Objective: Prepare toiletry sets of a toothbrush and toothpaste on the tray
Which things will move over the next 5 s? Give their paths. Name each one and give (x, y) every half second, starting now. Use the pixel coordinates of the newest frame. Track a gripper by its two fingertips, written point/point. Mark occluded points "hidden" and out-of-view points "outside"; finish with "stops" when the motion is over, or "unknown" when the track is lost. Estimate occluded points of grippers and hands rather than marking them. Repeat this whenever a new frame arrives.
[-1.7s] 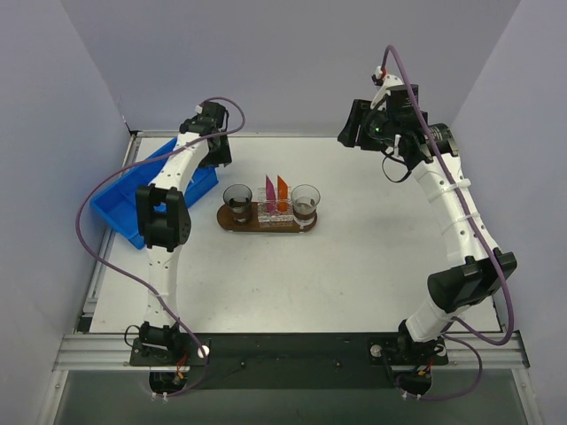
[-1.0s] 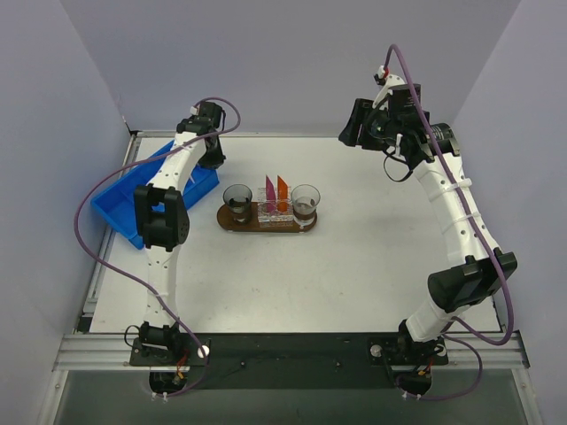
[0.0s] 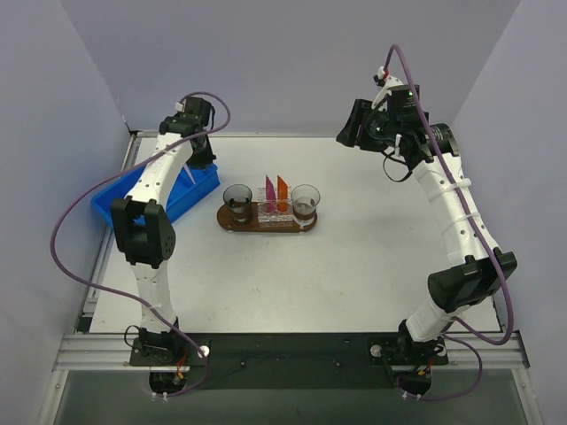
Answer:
grey toothbrush: hidden hidden (237, 152) (262, 153) (280, 152) (284, 147) (297, 151) (302, 169) (297, 187) (292, 195) (285, 198)
robot's left gripper: (201, 168)/(204, 168) (191, 158)/(194, 158) (229, 158)/(232, 158) (265, 165)/(268, 165) (272, 167)/(275, 167) (278, 168)/(281, 168) (246, 157)/(269, 153) (286, 158)/(301, 150) (298, 151)/(300, 150) (285, 157)/(286, 156) (271, 166)/(272, 165)
robot's right gripper: (338, 138)/(354, 141) (322, 138)/(336, 141) (303, 133)/(314, 141) (279, 145)/(289, 155) (276, 151)/(283, 159) (275, 150)/(277, 152) (297, 140)/(299, 142) (295, 179)/(296, 180) (292, 193)/(294, 194) (302, 188)/(311, 190) (304, 213)/(317, 210)

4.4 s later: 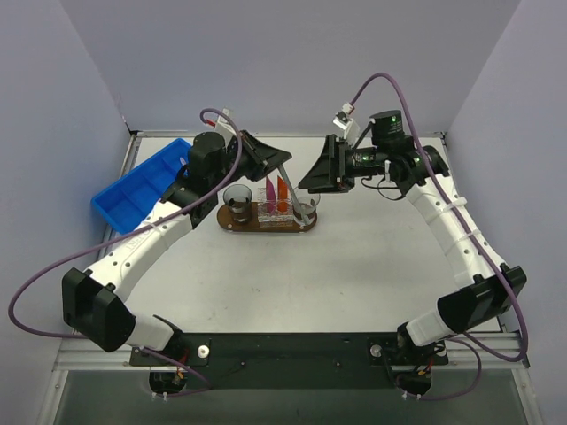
grey toothbrush: (293, 194) (285, 198) (284, 198) (286, 196) (290, 192) (302, 204) (296, 214) stops
robot's left gripper: (288, 155)/(289, 154) (272, 166)/(272, 165) (269, 166)/(270, 165) (269, 165)/(270, 164) (255, 177)/(271, 161) (200, 173)/(222, 159) (196, 174)/(221, 166) (196, 174)/(224, 172) stops
robot's right gripper: (298, 187)/(307, 190) (304, 212)/(317, 210) (294, 222)/(305, 217) (296, 223)/(301, 221) (302, 220)/(305, 219) (321, 236)/(325, 235) (313, 239)/(317, 238) (310, 233)/(313, 233) (309, 233)/(313, 233) (309, 237)/(313, 237) (304, 237)/(307, 237)

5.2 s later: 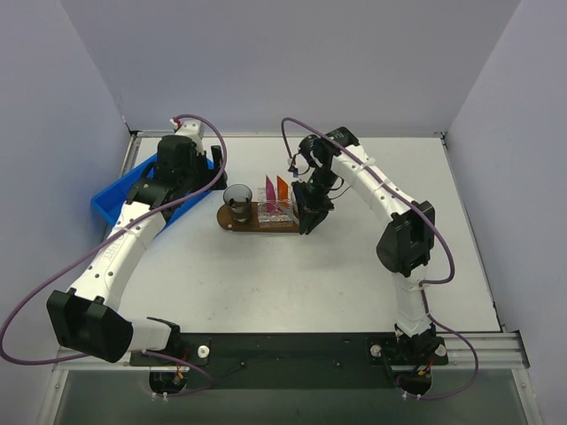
robot's left gripper: (197, 177)/(225, 176) (197, 177)/(225, 176) (197, 177)/(225, 176) (197, 178)/(225, 176) (197, 178)/(225, 176) (189, 174)/(205, 171) (183, 165)/(191, 163) (185, 163)/(190, 161) (184, 169)/(189, 167) stops
robot's right gripper: (301, 234)/(305, 234) (297, 230)/(301, 230) (295, 230)/(299, 230) (291, 226)/(302, 226) (289, 224)/(306, 225) (299, 190)/(315, 190) (348, 167)/(362, 169) (369, 162)/(381, 165) stops

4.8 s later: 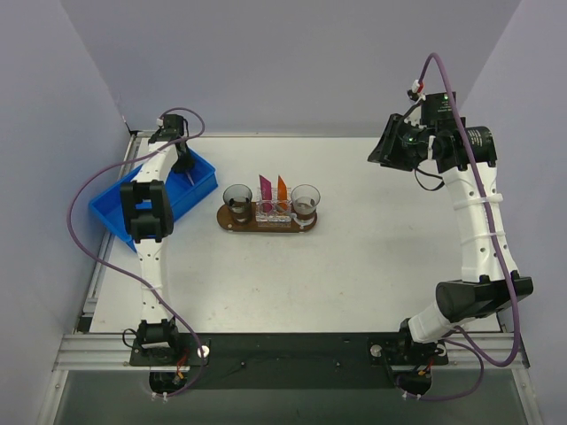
pink toothbrush: (187, 173) (187, 173) (185, 172) (177, 167) (192, 169) (245, 202) (268, 211) (278, 209) (280, 208) (282, 207) (293, 188)
robot's left gripper: (183, 173)/(188, 171) (184, 173)/(187, 172) (179, 165)/(181, 164) (164, 149)/(167, 148) (174, 142)/(176, 141) (248, 189)/(250, 189) (275, 198)/(277, 198) (283, 190)/(285, 190) (286, 190)/(288, 191) (288, 188)/(290, 189) (278, 197)/(292, 200)
robot's right gripper: (370, 159)/(381, 162) (370, 159)/(381, 162) (369, 158)/(379, 161) (368, 158)/(378, 161) (363, 156)/(373, 159) (314, 158)/(329, 161) (290, 167)/(302, 172) (285, 173)/(293, 179) (286, 175)/(291, 178) (288, 173)/(291, 175) (314, 158)/(316, 160)

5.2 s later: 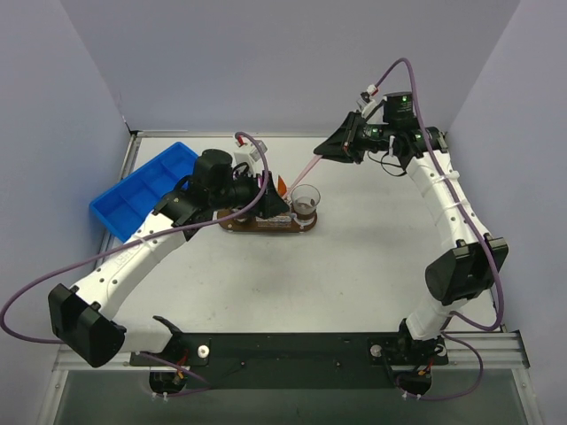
pink toothbrush: (299, 180) (297, 180) (291, 187) (268, 213) (252, 229) (240, 226) (242, 216) (247, 213) (248, 213) (250, 213) (254, 213)
robot's left gripper: (276, 204)/(289, 208) (276, 209)/(282, 210) (275, 214)/(278, 215) (242, 240)/(246, 242) (221, 250)/(224, 253) (211, 245)/(214, 247) (213, 234)/(216, 237) (219, 231)/(222, 233) (223, 230)/(226, 233) (227, 228)/(231, 230) (233, 226)/(236, 228)
robot's right gripper: (314, 153)/(316, 155) (312, 153)/(314, 156) (311, 159)/(314, 164) (318, 154)/(325, 165) (335, 148)/(343, 158) (336, 148)/(344, 158) (339, 144)/(347, 153) (341, 143)/(349, 153) (342, 144)/(350, 154) stops

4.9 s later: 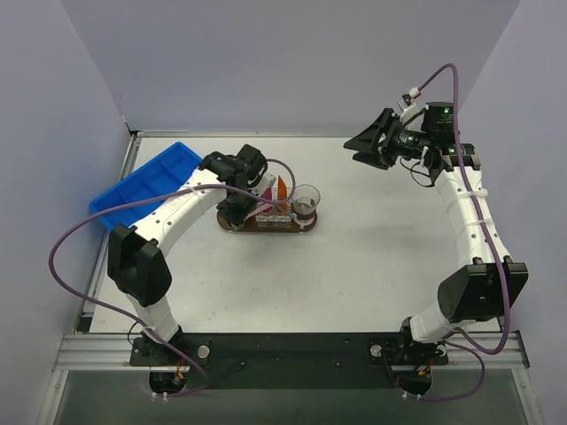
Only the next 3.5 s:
robot's left gripper: (232, 226)/(236, 229) (234, 225)/(238, 227) (240, 225)/(243, 228) (235, 219)/(249, 227) (237, 209)/(256, 220) (236, 189)/(258, 196) (184, 174)/(215, 168) (173, 177)/(205, 167)
robot's right gripper: (346, 146)/(353, 156) (346, 147)/(354, 157) (346, 149)/(354, 159) (346, 149)/(354, 159) (346, 149)/(354, 159) (353, 149)/(362, 159) (377, 159)/(391, 165) (394, 177)/(411, 183)

